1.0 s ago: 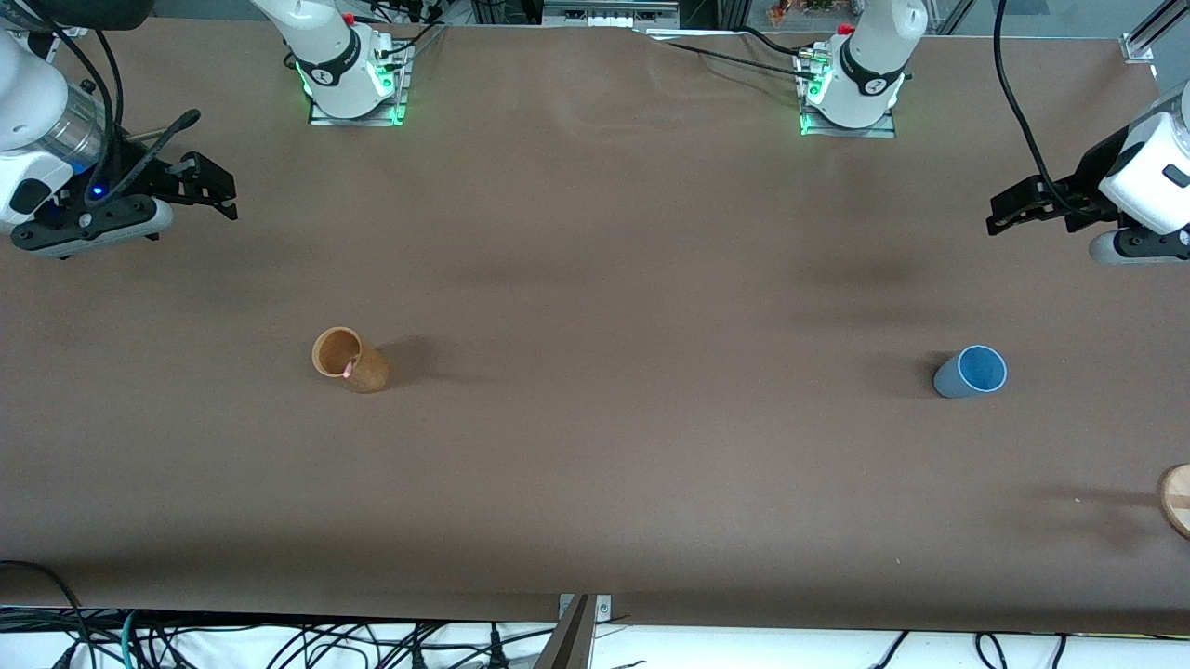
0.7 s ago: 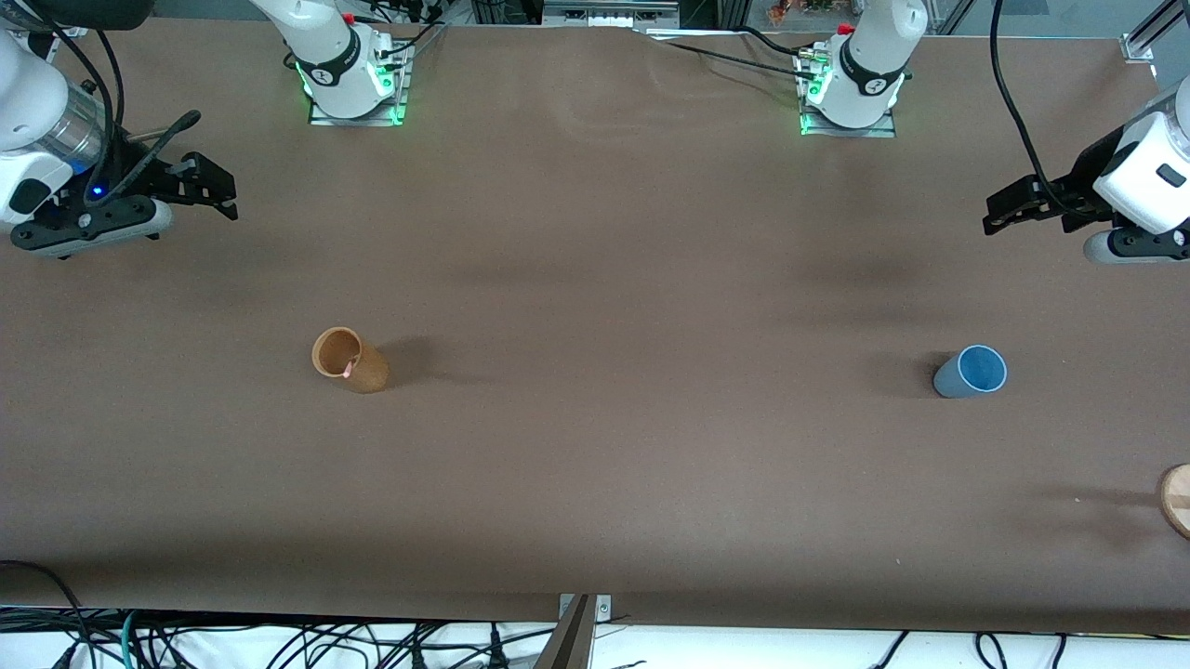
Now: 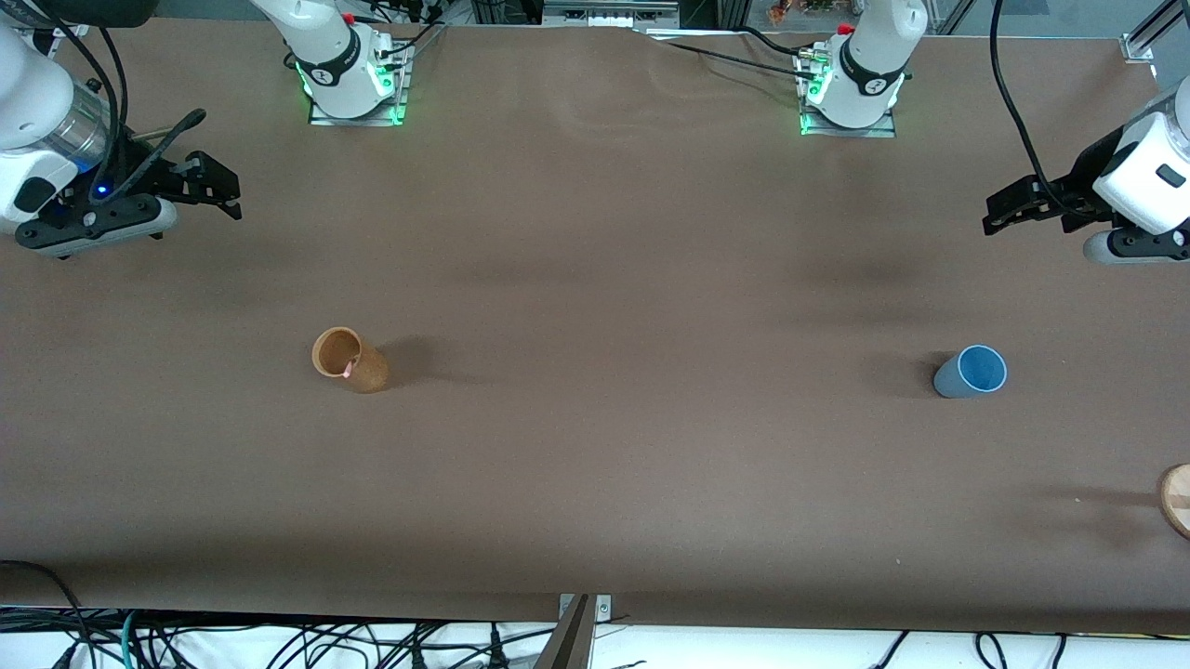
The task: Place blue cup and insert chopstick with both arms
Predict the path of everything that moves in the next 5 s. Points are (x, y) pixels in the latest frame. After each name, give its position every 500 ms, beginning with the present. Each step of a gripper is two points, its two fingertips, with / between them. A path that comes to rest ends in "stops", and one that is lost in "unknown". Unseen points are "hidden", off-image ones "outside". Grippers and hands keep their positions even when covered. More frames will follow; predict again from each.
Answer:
blue cup: (969, 372) (969, 372) (969, 372) (969, 372) (969, 372) (969, 372) (969, 372) (969, 373) (894, 360) (797, 344) (699, 327)
pink chopstick: (348, 370) (348, 370) (348, 370) hidden hidden hidden hidden (338, 374) (336, 359) (332, 339) (328, 320)
robot's left gripper: (988, 227)/(1061, 225) (987, 227)/(1059, 225) (985, 228)/(1057, 227) (941, 286)/(1005, 284) (916, 348)/(972, 345) (926, 361)/(981, 362) (917, 366)/(970, 368) (916, 367)/(964, 368) (939, 368)/(948, 368) (885, 375)/(888, 375) (667, 330)/(669, 329)
robot's right gripper: (164, 233)/(236, 215) (180, 259)/(249, 240) (283, 352)/(342, 327) (317, 385)/(369, 356) (335, 385)/(373, 361) (343, 382)/(365, 368) (348, 378)/(352, 375) (337, 384)/(342, 382) (299, 346)/(305, 343) (285, 305)/(291, 302) (320, 323)/(325, 320)

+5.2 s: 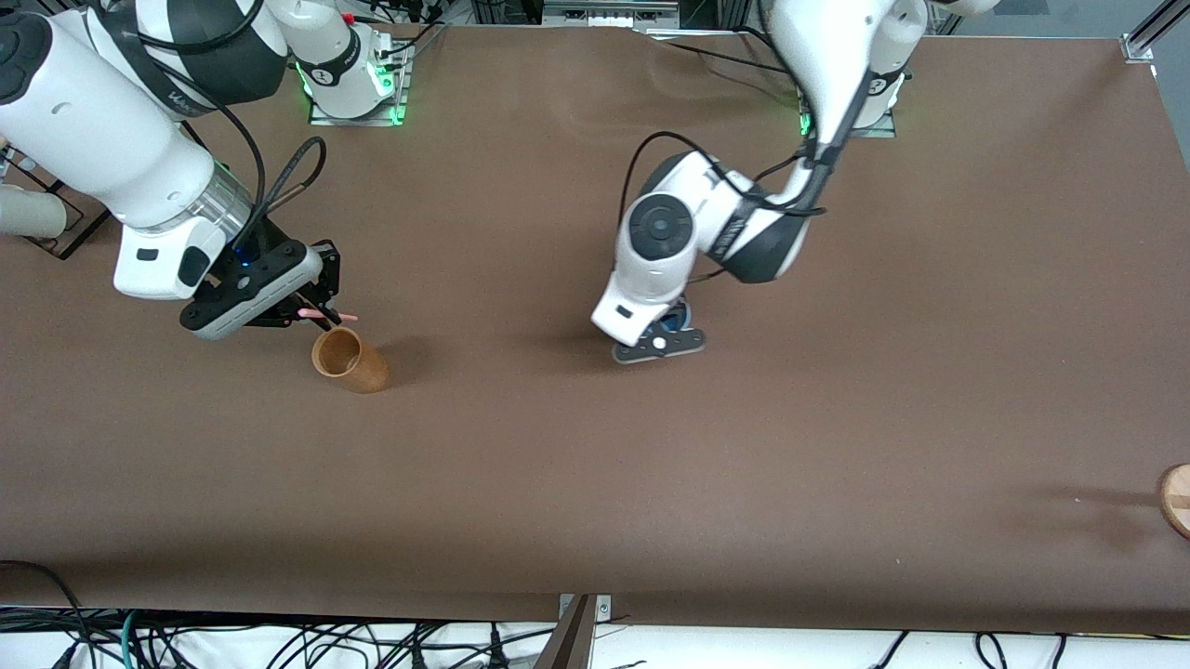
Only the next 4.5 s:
blue cup: (669, 322) hidden hidden (621, 318) stops
pink chopstick: (327, 314) (345, 316) (363, 318) (443, 302) (569, 286) (614, 293) (622, 306) (628, 323) stops
robot's left gripper: (636, 323)/(639, 322) (595, 318)/(598, 317) (589, 332)/(611, 325) (631, 313)/(689, 299) (916, 287)/(991, 289) (1039, 240)/(1109, 240) (987, 237)/(1059, 242) stops
robot's right gripper: (329, 326)/(334, 322) (342, 327)/(348, 323) (368, 328)/(373, 324) (447, 315)/(451, 311) (574, 293)/(579, 290) (620, 299)/(624, 296) (625, 306)/(629, 303) (603, 322)/(635, 307) (477, 328)/(541, 312) (341, 300)/(406, 286)

